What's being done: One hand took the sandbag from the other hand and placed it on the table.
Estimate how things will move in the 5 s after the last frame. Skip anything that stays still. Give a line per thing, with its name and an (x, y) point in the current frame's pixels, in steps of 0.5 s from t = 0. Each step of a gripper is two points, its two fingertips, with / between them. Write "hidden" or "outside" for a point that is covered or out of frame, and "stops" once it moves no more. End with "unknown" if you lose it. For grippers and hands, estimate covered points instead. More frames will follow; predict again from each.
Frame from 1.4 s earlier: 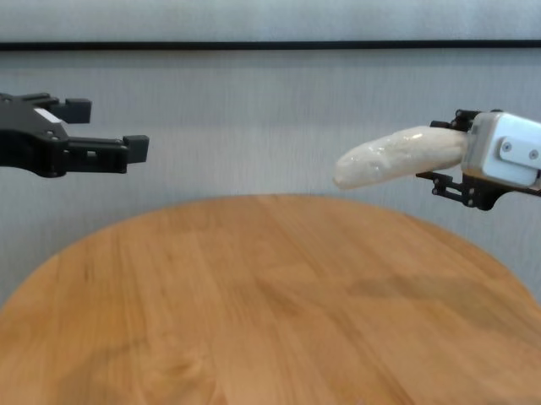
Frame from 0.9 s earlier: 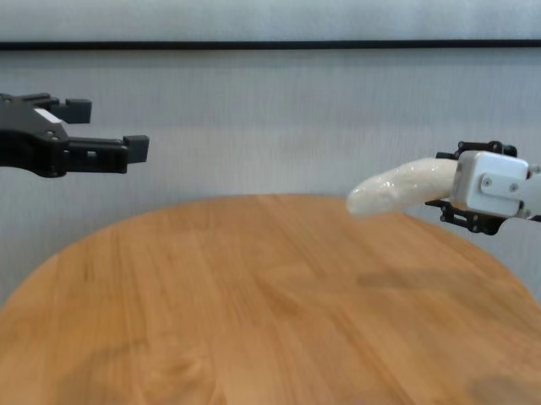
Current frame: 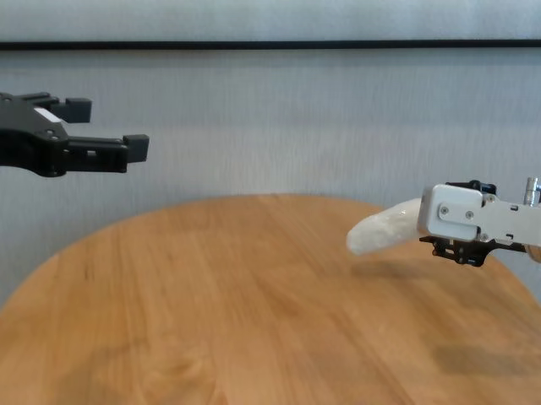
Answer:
white plastic-wrapped sandbag: (404, 224) (410, 234) (412, 244) (411, 245) (411, 245) (414, 231) (415, 223) (414, 218) (413, 213) stops
robot's right gripper: (422, 237)/(429, 204) (429, 249)/(434, 217) (431, 258)/(436, 226) (431, 261)/(436, 228) (430, 263)/(436, 223) (430, 270)/(438, 215) (430, 272)/(439, 213) (430, 272)/(439, 213) (429, 270)/(438, 210) (411, 252)/(422, 189) (370, 230)/(385, 160)

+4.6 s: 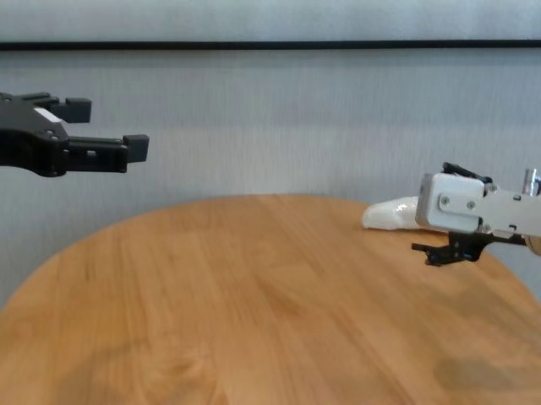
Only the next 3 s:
robot's right gripper: (402, 246)/(414, 182) (365, 227)/(381, 157) (362, 227)/(378, 156) (341, 239)/(361, 171) (289, 228)/(312, 159) (278, 194)/(304, 123) (287, 190)/(314, 119)

